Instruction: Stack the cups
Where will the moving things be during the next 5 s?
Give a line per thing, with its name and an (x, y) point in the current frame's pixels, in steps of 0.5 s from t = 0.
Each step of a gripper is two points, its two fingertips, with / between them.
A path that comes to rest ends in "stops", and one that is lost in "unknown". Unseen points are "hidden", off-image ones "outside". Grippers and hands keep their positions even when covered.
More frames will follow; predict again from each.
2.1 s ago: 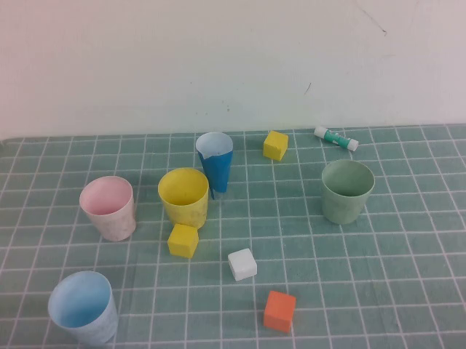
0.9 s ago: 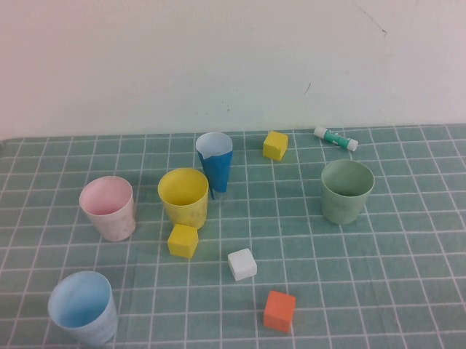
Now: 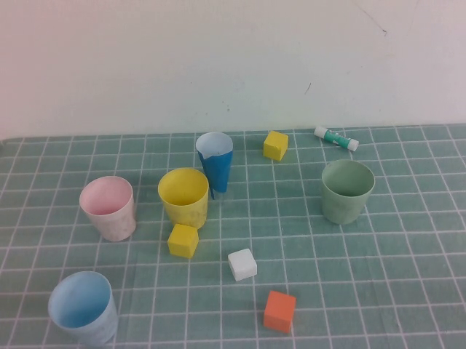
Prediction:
light blue cup: (84, 308) (84, 308) (84, 308) (84, 308) (84, 308) (84, 308) (89, 220) (96, 201) (103, 200) stops
robot's left gripper: outside outside outside (47, 310)/(47, 310) (38, 297)/(68, 300) (51, 301)/(74, 303) (70, 234)/(71, 234) (77, 162)/(78, 162) (79, 178)/(82, 178) (55, 140)/(65, 142) outside
robot's right gripper: outside outside outside outside outside outside outside outside outside outside (373, 170)/(373, 170)

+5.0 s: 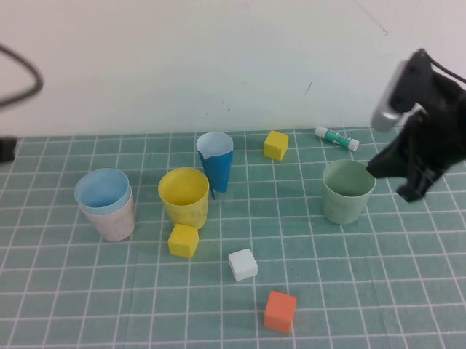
green cup: (347, 191) (347, 191) (352, 193) (248, 96) (227, 127) (207, 158) (186, 189) (184, 190) (183, 190) (182, 192) (157, 175)
yellow cup: (183, 198) (183, 198) (183, 198) (183, 198) (184, 198) (185, 198) (186, 198) (185, 199) (184, 199) (182, 200) (155, 182)
blue paper cone: (215, 162) (215, 162) (215, 162) (215, 162) (215, 162) (215, 162) (215, 162) (217, 162) (226, 161) (252, 161) (265, 163)
robot's right gripper: (373, 170)/(373, 170) (356, 175)/(368, 156) (359, 179)/(360, 178) (255, 81)/(255, 80) (192, 150)/(192, 148) (194, 165)/(195, 161) (177, 163)/(186, 146) (175, 165)/(182, 137) (180, 185)/(183, 157) (176, 190)/(179, 169) (175, 169)/(175, 166)

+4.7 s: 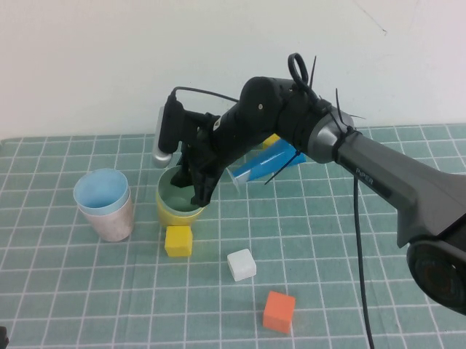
green cup: (181, 193) (141, 164) (98, 156) (112, 174) (103, 177) (100, 185) stops
yellow cup: (180, 200) (139, 170) (95, 161) (110, 180) (103, 186) (103, 194) stops
robot's right gripper: (177, 184)/(177, 179) (164, 124)/(165, 120) (100, 134)/(101, 130) (115, 149)/(116, 146) (108, 153)/(113, 135) (100, 142)/(106, 122) (242, 38)/(242, 37) outside outside outside outside

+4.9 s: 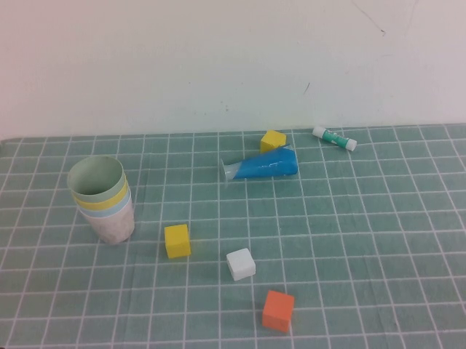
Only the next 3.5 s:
robot's left gripper: outside outside outside outside outside (5, 307)/(5, 307) outside outside

